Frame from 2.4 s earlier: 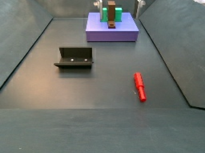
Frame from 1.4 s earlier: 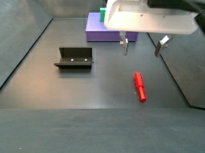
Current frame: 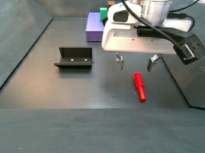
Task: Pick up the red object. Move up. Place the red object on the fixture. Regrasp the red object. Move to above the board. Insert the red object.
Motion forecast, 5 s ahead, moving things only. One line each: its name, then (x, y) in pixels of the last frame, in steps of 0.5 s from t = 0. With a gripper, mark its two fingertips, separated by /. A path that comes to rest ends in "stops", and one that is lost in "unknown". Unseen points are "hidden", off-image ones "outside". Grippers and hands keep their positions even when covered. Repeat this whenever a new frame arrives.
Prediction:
red cylindrical peg: (140, 87) (140, 87) (140, 87) (138, 87) (135, 87) (136, 86) (138, 85) (140, 79) (142, 73) stops
gripper: (120, 68)/(146, 70) (121, 69)/(147, 71) (121, 76)/(147, 78) (121, 78)/(146, 80) (127, 77)/(138, 78) (128, 78)/(139, 79) (129, 77)/(141, 77) (130, 74)/(141, 74) (132, 63)/(145, 64) stops

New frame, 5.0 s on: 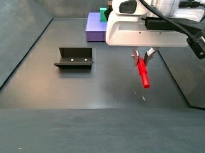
red cylindrical peg: (143, 72) (143, 73) (143, 73) (141, 71) (128, 62) (117, 47) (106, 42) (95, 42) (86, 43) (78, 43) (71, 46)
gripper: (132, 64)/(145, 64) (133, 64)/(145, 64) (133, 64)/(145, 65) (130, 64)/(143, 64) (118, 53)/(132, 53) (108, 36)/(121, 37) (99, 30)/(111, 31) (88, 33)/(100, 35) (81, 30)/(92, 32) (74, 33)/(84, 35) (66, 37)/(76, 38)

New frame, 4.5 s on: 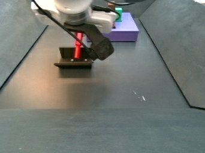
red cylindrical peg: (78, 43) (71, 46) (73, 49) stops
gripper: (74, 33)/(84, 35) (66, 37)/(76, 38) (67, 39)/(78, 40) (68, 41)/(78, 41) (64, 40)/(83, 42) (62, 34)/(85, 37) (58, 32)/(83, 36) (52, 30)/(77, 35) (48, 27)/(72, 33) (50, 24)/(74, 27) (54, 37)/(78, 38)

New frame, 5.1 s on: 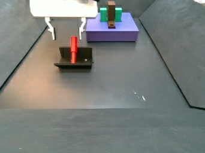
red cylindrical peg: (74, 50) (74, 50) (74, 50) (74, 50) (74, 50) (74, 49) (73, 49) (72, 48) (70, 29) hidden hidden
gripper: (55, 39)/(79, 39) (59, 42)/(83, 42) (62, 45)/(85, 46) (61, 44)/(84, 44) (61, 43)/(84, 44) (68, 43)/(78, 44) (67, 42)/(77, 43) (66, 40)/(77, 41) (64, 25)/(75, 26) outside outside

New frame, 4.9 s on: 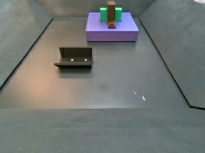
red cylindrical peg: hidden hidden hidden hidden hidden hidden (113, 0) (114, 5) (113, 10) (112, 13) (113, 14)
gripper: outside outside outside outside outside outside outside outside (108, 3)/(117, 4) (106, 5)/(115, 6) (109, 7)/(117, 8)

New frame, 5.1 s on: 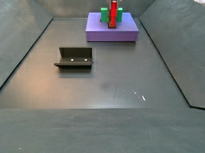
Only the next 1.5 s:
red cylindrical peg: (114, 14) (111, 19) (111, 21) (112, 23)
gripper: (109, 7)/(117, 8) (107, 12)/(115, 13) (106, 15)/(114, 16) (108, 16)/(116, 17)

